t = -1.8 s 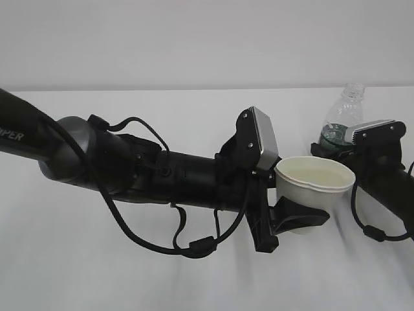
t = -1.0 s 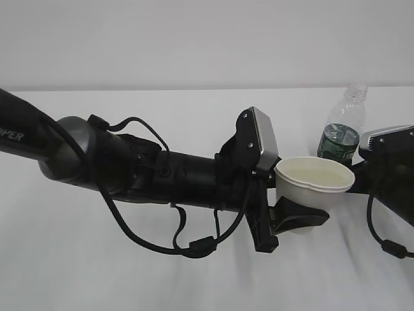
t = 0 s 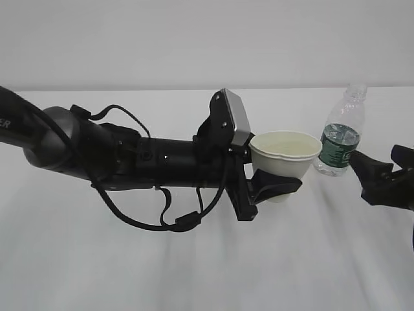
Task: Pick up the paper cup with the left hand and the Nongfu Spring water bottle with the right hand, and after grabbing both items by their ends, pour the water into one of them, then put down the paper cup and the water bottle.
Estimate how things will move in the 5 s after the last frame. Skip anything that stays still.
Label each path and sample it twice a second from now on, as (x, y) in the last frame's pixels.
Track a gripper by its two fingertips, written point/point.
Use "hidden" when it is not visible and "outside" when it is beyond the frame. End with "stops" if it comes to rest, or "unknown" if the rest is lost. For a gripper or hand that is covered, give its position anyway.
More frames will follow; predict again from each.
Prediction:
white paper cup: (283, 165) (273, 151) (255, 137) (237, 134) (219, 131) (196, 134) (166, 139) (141, 150) (132, 149) (124, 150) (121, 155)
robot's left gripper: (289, 160)/(300, 183) (279, 146)/(290, 168) (261, 133)/(273, 152) (241, 123)/(253, 141) (225, 127)/(236, 143) (205, 132)/(217, 147) (169, 135)/(182, 148) (145, 145)/(160, 157) (136, 144)/(151, 155) (125, 145)/(142, 153) (122, 151)/(139, 159)
robot's right gripper: (353, 157)/(389, 151) (356, 171)/(393, 163) (355, 171)/(392, 164) (355, 171)/(392, 164) (355, 171)/(392, 164) (355, 171)/(392, 164) (355, 171)/(392, 164) (355, 171)/(392, 164) (354, 171)/(391, 164) (353, 172)/(389, 164) (351, 173)/(387, 165)

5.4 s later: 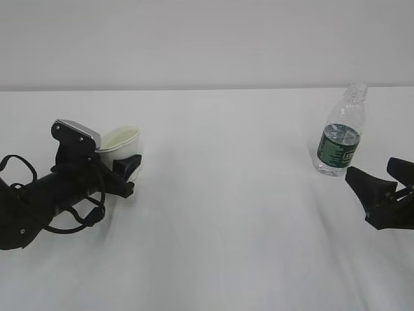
robot's left gripper: (122, 151)/(138, 159) (121, 150)/(139, 159) (118, 149)/(141, 160) (121, 150)/(146, 163) (119, 157)/(145, 171) (111, 159)/(137, 173) (99, 164)/(127, 178) (76, 152)/(107, 166) (31, 120)/(67, 131) outside/(13, 113) outside
robot's right gripper: (349, 174)/(385, 165) (349, 174)/(384, 165) (349, 174)/(384, 165) (349, 174)/(384, 165) (349, 174)/(384, 165) (349, 174)/(384, 165) (344, 175)/(378, 168) (329, 208)/(359, 197) (342, 175)/(371, 171) (382, 130)/(412, 132) (394, 84)/outside

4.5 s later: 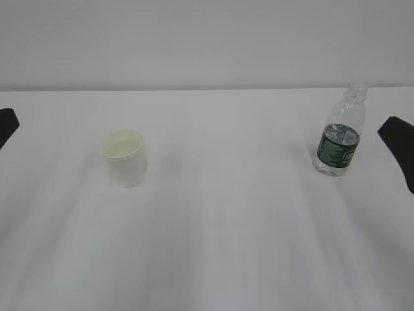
robot's left gripper: outside/(11, 113) outside outside stops
robot's right gripper: (383, 128)/(413, 131) (394, 82)/outside (402, 33)/outside outside outside stops

